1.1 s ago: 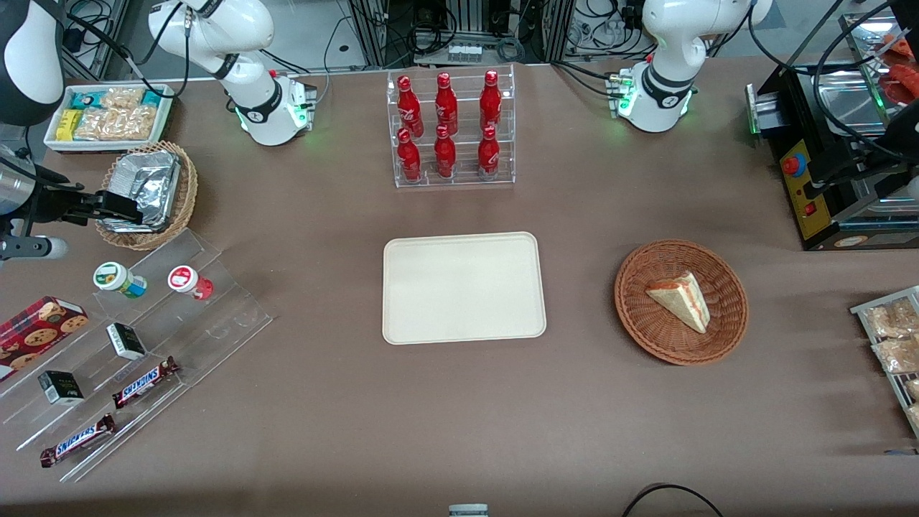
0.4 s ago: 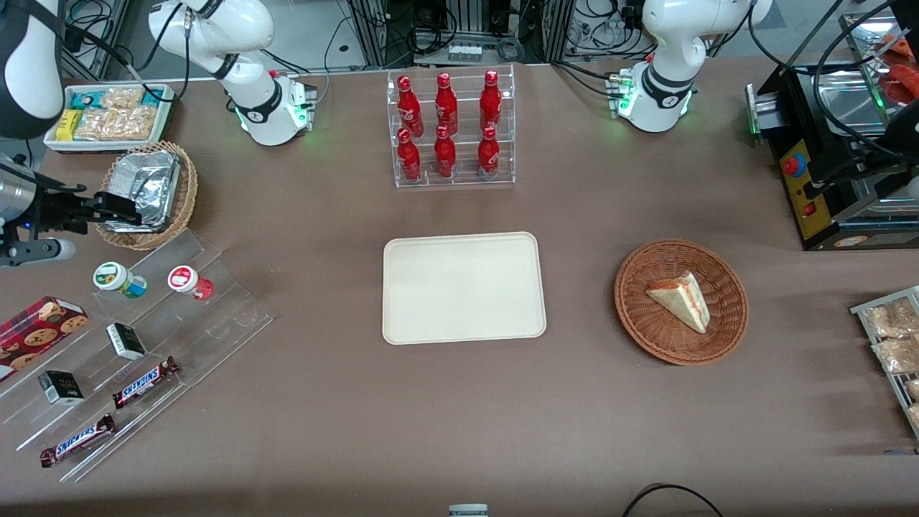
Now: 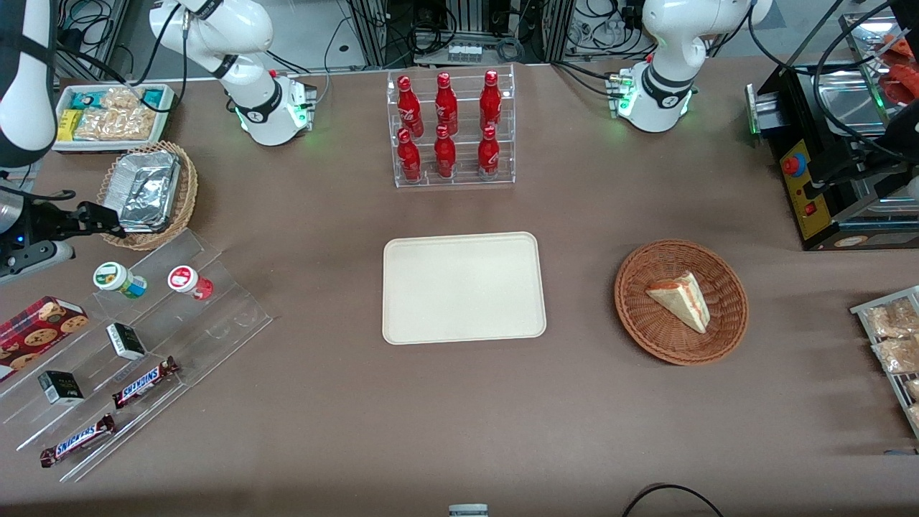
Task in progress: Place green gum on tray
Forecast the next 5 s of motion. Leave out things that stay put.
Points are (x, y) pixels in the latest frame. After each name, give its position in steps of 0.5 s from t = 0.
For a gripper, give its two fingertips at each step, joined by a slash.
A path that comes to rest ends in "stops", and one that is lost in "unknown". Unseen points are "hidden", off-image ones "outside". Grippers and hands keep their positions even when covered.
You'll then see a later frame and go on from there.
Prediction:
green gum canister with white lid: (119, 280) (119, 280) (119, 280) (120, 280) (130, 277) (139, 275) (198, 273) (287, 275) hidden hidden hidden
gripper: (77, 253)/(123, 235) (72, 278)/(113, 248) (84, 287)/(122, 257) (93, 289)/(129, 262) (104, 286)/(127, 268) (105, 281)/(129, 264) (173, 278)/(198, 263) (274, 276)/(299, 266) (360, 277)/(386, 273) (421, 274)/(445, 273) (446, 268)/(469, 267)

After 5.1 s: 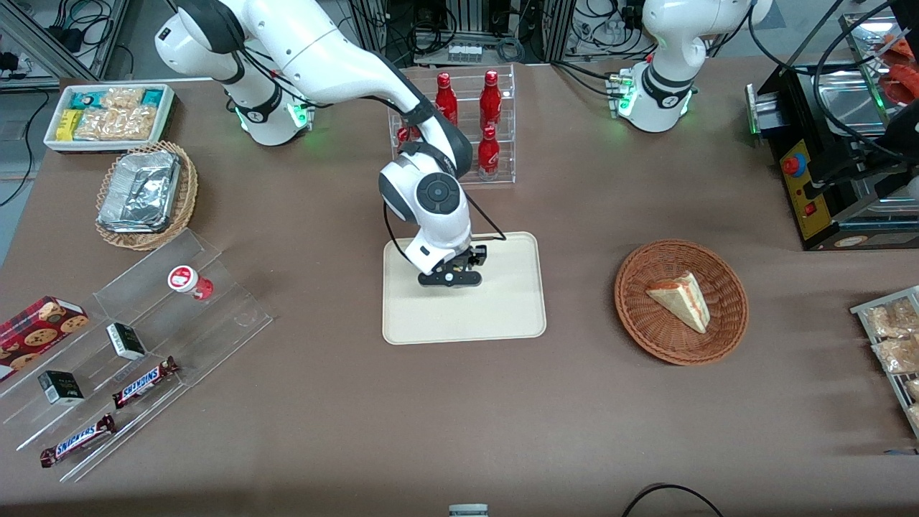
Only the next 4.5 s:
gripper: (446, 268)/(469, 267) (445, 273)/(473, 272) (441, 274)/(477, 273) (437, 271)/(475, 269) (402, 245)/(445, 240) (341, 257)/(386, 249) (225, 290)/(272, 283) (154, 280)/(200, 279) (115, 245)/(163, 245) unknown

